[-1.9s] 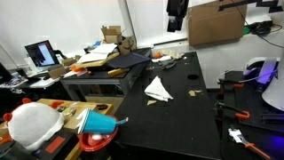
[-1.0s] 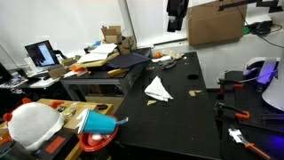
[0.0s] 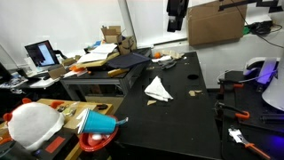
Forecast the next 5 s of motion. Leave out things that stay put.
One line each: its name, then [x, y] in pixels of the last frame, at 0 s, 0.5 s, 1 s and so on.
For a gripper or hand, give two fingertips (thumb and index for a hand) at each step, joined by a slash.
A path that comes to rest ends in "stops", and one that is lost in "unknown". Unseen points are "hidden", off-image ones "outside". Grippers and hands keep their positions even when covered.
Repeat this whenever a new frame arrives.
gripper: [176, 30]/[170, 31] [177, 32]/[169, 34] [178, 38]/[167, 42] [182, 41]/[170, 47] [184, 45]/[172, 51] [178, 50]/[166, 55] [172, 57]/[160, 62] [166, 64]/[155, 70] [167, 72]/[157, 79] [172, 78]/[163, 87] [177, 82]/[168, 91]

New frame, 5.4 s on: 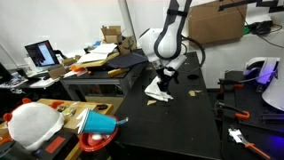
white cloth: [158, 91] [158, 91] [158, 91] [158, 91] [158, 91] [157, 89] [157, 90] [160, 91] [160, 92] [154, 83] [151, 75]
gripper: [177, 84]/[169, 94] [176, 86]/[169, 96] [169, 85]/[161, 95] [172, 86]/[164, 96] [174, 90]/[168, 98] [173, 93]/[170, 96] [167, 90]/[166, 90] [159, 75]/[159, 76] [155, 70]/[155, 70] [148, 58]/[148, 58] [148, 43]/[148, 43]

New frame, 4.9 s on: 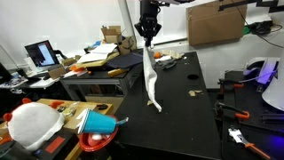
white cloth: [150, 76] [154, 69] [158, 62] [161, 67] [164, 71] [166, 75] [164, 77] [161, 81] [159, 83] stops
hand on the left: outside outside outside outside outside outside outside outside outside [50, 70]/[54, 70] [37, 72]/[40, 70]
gripper: [148, 46]/[147, 47] [151, 37]/[150, 37] [153, 31]/[153, 31] [160, 30]/[159, 30] [162, 43]/[162, 43] [161, 51]/[160, 51] [158, 52]/[158, 52] [157, 52]/[154, 52] [154, 44]/[143, 45] [155, 48]/[142, 50] [169, 52]/[156, 55]

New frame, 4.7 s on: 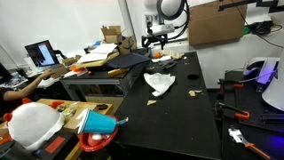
hand on the left: [50, 70]/[54, 70] [27, 73]/[30, 70] [32, 66]/[35, 65] [34, 67]/[37, 65] [36, 68]/[38, 66] [39, 70]/[42, 68] [39, 72]/[42, 71] stops
gripper: [161, 49]/[148, 52] [174, 56]/[162, 60] [180, 65]/[168, 70] [184, 70]/[173, 75] [180, 73]/[169, 77] [178, 75]/[167, 79] [174, 78]/[170, 80] [170, 76]/[169, 76] [162, 63]/[161, 63] [151, 63]/[150, 63] [140, 63]/[139, 64]

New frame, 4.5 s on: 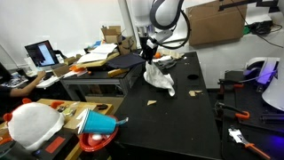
white cloth: [158, 78] [156, 84] [154, 89] [153, 91] [153, 91] [153, 91] [153, 91] [153, 91] [151, 90] [146, 88] [141, 86]
hand on the right: outside outside outside outside [281, 39]/[277, 44] [276, 44]/[271, 50] outside outside outside outside outside
gripper: [150, 63]/[149, 64] [139, 63]/[138, 64] [142, 54]/[136, 61] [157, 55]/[148, 63] [163, 63]/[151, 66] [156, 70]/[144, 72] [153, 79]/[141, 80] [152, 83]/[140, 84] [149, 88]/[144, 88] [145, 81]/[144, 81] [128, 69]/[127, 69]

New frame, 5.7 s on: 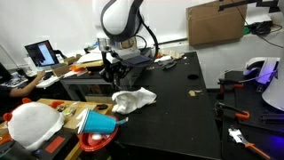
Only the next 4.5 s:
white cloth: [133, 100] [132, 102] [131, 103] [131, 103] [131, 103] [131, 103] [132, 101] [133, 99] [141, 92] [156, 82]
gripper: [118, 85]/[113, 87] [127, 74]/[116, 79] [148, 69]/[139, 72] [152, 77]/[150, 77] [144, 82]/[144, 82] [145, 87]/[144, 87] [144, 90]/[144, 90] [145, 89]/[145, 89] [154, 82]/[154, 82] [171, 73]/[171, 73]

